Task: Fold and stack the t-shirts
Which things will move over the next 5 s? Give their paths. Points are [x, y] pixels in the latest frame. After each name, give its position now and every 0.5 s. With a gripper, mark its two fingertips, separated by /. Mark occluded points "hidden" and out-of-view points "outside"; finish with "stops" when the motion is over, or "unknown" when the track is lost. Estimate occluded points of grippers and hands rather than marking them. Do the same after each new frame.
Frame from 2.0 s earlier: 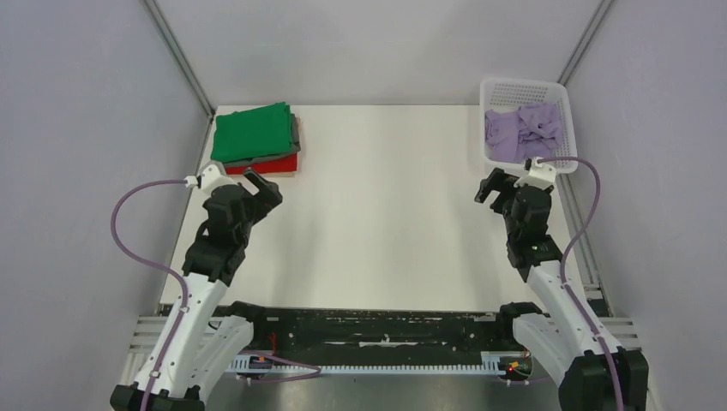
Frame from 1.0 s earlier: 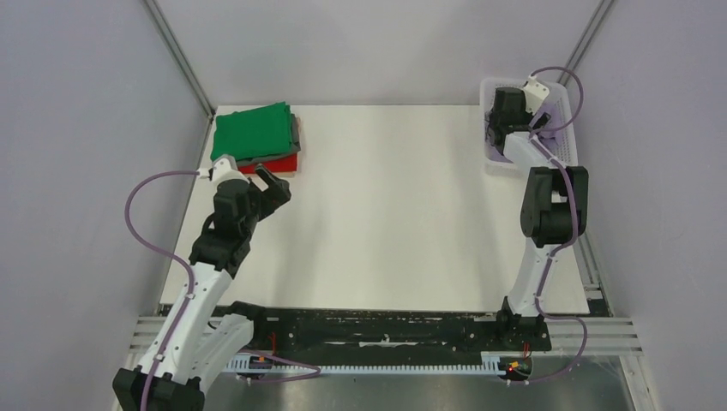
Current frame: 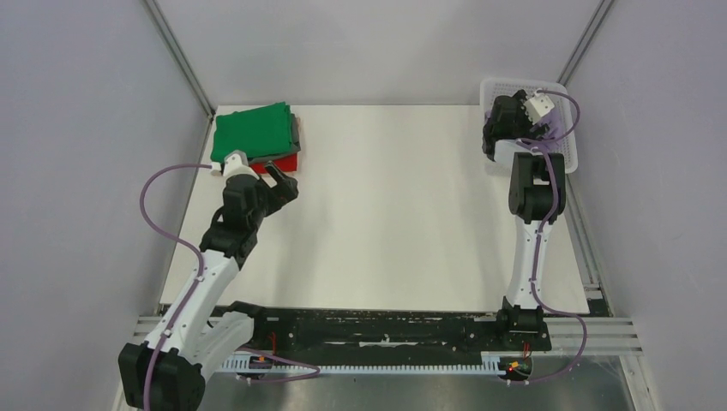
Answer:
purple t-shirt: [523, 132] [522, 128] [518, 116] [467, 87] [379, 112] [337, 205] [359, 210] [358, 205] [355, 176] [363, 212] [358, 233]
robot's left gripper: [268, 195]/[294, 180] [269, 195]/[296, 180] [269, 193]/[295, 178] [270, 200]/[296, 186] [272, 202]/[298, 189] [278, 217]/[303, 202] [276, 248]/[302, 231] [293, 228]/[293, 228] [248, 169]/[248, 169] [223, 182]/[223, 182] [282, 207]/[308, 191]
robot's right gripper: [526, 107]/[542, 129] [538, 117]/[538, 118] [509, 81]/[509, 82] outside [354, 2]/[354, 1] [423, 123]/[423, 123] [468, 172]/[469, 172] [469, 171]/[470, 171] [503, 134]/[504, 134] [572, 138]/[573, 138] [472, 192]/[472, 192]

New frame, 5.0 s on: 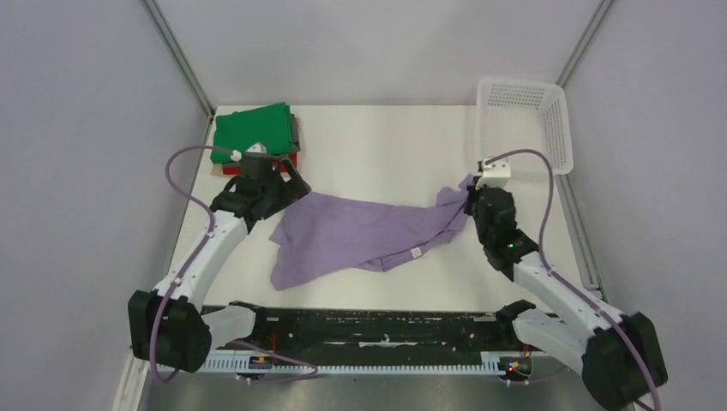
purple t-shirt: [358, 233] [357, 233] [357, 233] [357, 232] [367, 223] [382, 212] [392, 236] [395, 247] [395, 245] [395, 243] [396, 227]
robot's left gripper: [281, 203]/[308, 187] [273, 265]/[299, 245] [276, 295]/[297, 277] [291, 281]/[291, 281] [277, 214]/[277, 214] [222, 177]/[222, 177] [254, 172]/[254, 172] [271, 213]/[299, 196] [304, 229]/[332, 216] [311, 242]/[338, 229] [317, 224]/[344, 213]
robot's right gripper: [472, 185]/[473, 185] [477, 196]/[478, 196] [481, 197]/[481, 197] [481, 197]/[481, 197] [489, 174]/[489, 174] [554, 132]/[555, 132] [561, 108]/[562, 108] [459, 145]/[493, 139] [431, 167]/[467, 165] [420, 238]/[451, 232] [419, 195]/[449, 192]

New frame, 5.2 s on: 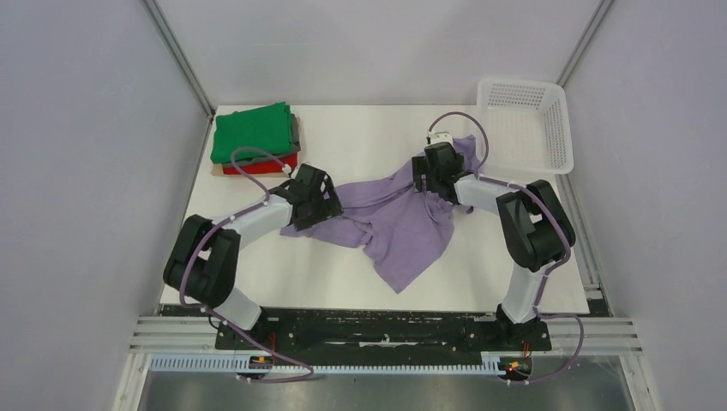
purple t-shirt: [396, 212] [396, 212] [396, 212] [396, 211] [400, 205] [402, 202] [402, 201] [402, 201] [400, 199] [390, 194] [380, 189]
robot's left gripper: [312, 223]/[339, 212] [281, 230]/[310, 216] [275, 243]/[303, 228] [277, 248]/[304, 233] [277, 253]/[305, 238] [276, 262]/[304, 247] [269, 254]/[294, 235] [281, 236]/[296, 225] [290, 227]/[300, 220] [297, 216]/[297, 216] [271, 197]/[271, 197]
robot's right gripper: [421, 183]/[450, 180] [393, 216]/[422, 203] [394, 295]/[411, 272] [393, 288]/[401, 277] [414, 253]/[415, 253] [442, 222]/[442, 222] [461, 210]/[462, 210] [464, 207]/[465, 207] [466, 209]/[467, 209] [469, 208]/[469, 208] [471, 197]/[472, 197]

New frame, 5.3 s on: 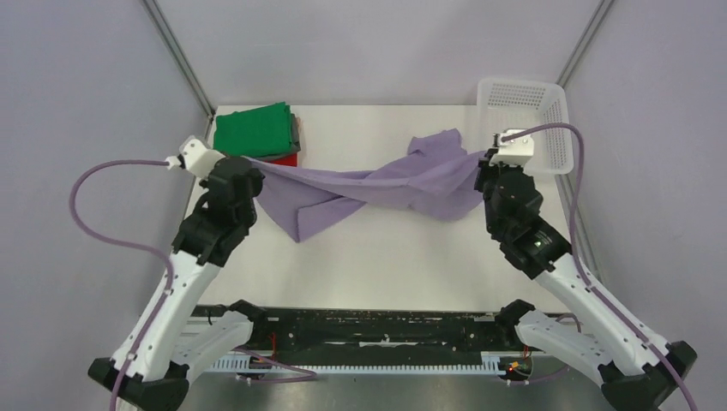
purple t-shirt: [373, 185] [371, 205] [369, 224] [363, 240] [368, 266] [368, 267] [368, 266] [368, 266] [368, 265] [368, 265] [370, 257]
robot's left gripper: [244, 164]/[244, 164] [158, 143]/[158, 143] [101, 156]/[101, 156] [232, 129]/[232, 129] [249, 195]/[276, 179] [260, 183]/[286, 166] [290, 207]/[316, 193] [291, 217]/[316, 203] [290, 218]/[316, 205] [289, 222]/[315, 208] [300, 221]/[326, 209]
robot's right gripper: [488, 152]/[489, 152] [554, 88]/[555, 88] [637, 77]/[638, 76] [506, 81]/[507, 80] [432, 156]/[457, 145] [412, 171]/[444, 162] [399, 198]/[426, 191] [387, 188]/[414, 182] [370, 150]/[396, 143] [389, 166]/[418, 158] [413, 210]/[442, 204]

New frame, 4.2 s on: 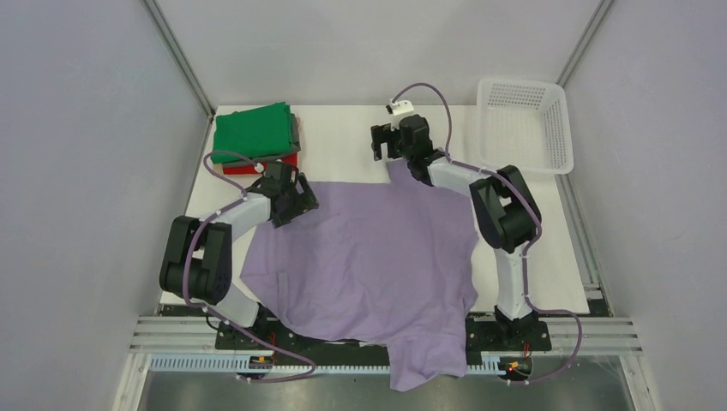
purple t-shirt: [368, 265] [368, 265] [371, 249] [379, 231] [388, 222] stops
robot's left gripper: [290, 219]/[316, 206] [294, 222]/[320, 210] [305, 212]/[331, 201] [319, 190]/[345, 179] [346, 171]/[370, 162] [327, 198]/[356, 191] [319, 226]/[348, 220] [275, 263]/[305, 251] [280, 254]/[303, 242] [287, 245]/[287, 245] [273, 251]/[278, 249]
robot's right gripper: [373, 145]/[400, 136] [405, 199]/[434, 192] [413, 201]/[442, 195] [417, 168]/[445, 163] [419, 161]/[447, 156] [409, 186]/[439, 178] [413, 216]/[442, 209] stops

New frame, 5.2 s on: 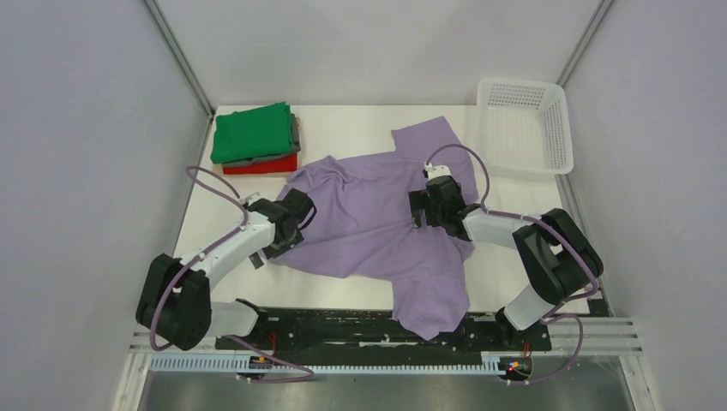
purple t-shirt: [384, 221] [384, 221] [384, 221] [381, 209] [380, 200] stops
robot's left gripper: [257, 261]/[285, 244] [283, 232]/[310, 214] [312, 207]/[339, 194] [312, 198]/[336, 184] [310, 180]/[333, 165] [302, 186]/[327, 170] [259, 257]/[285, 236] [261, 265]/[275, 247] [266, 260]/[276, 243] [270, 252]/[272, 249] [273, 248]/[273, 248]
robot's right gripper: [416, 217]/[446, 211] [418, 214]/[448, 207] [419, 219]/[449, 212] [419, 204]/[449, 199] [422, 179]/[451, 176] [427, 183]/[458, 177] [436, 198]/[468, 194] [433, 201]/[464, 197] [434, 201]/[465, 197] [429, 206]/[460, 201] [414, 206]/[444, 198]

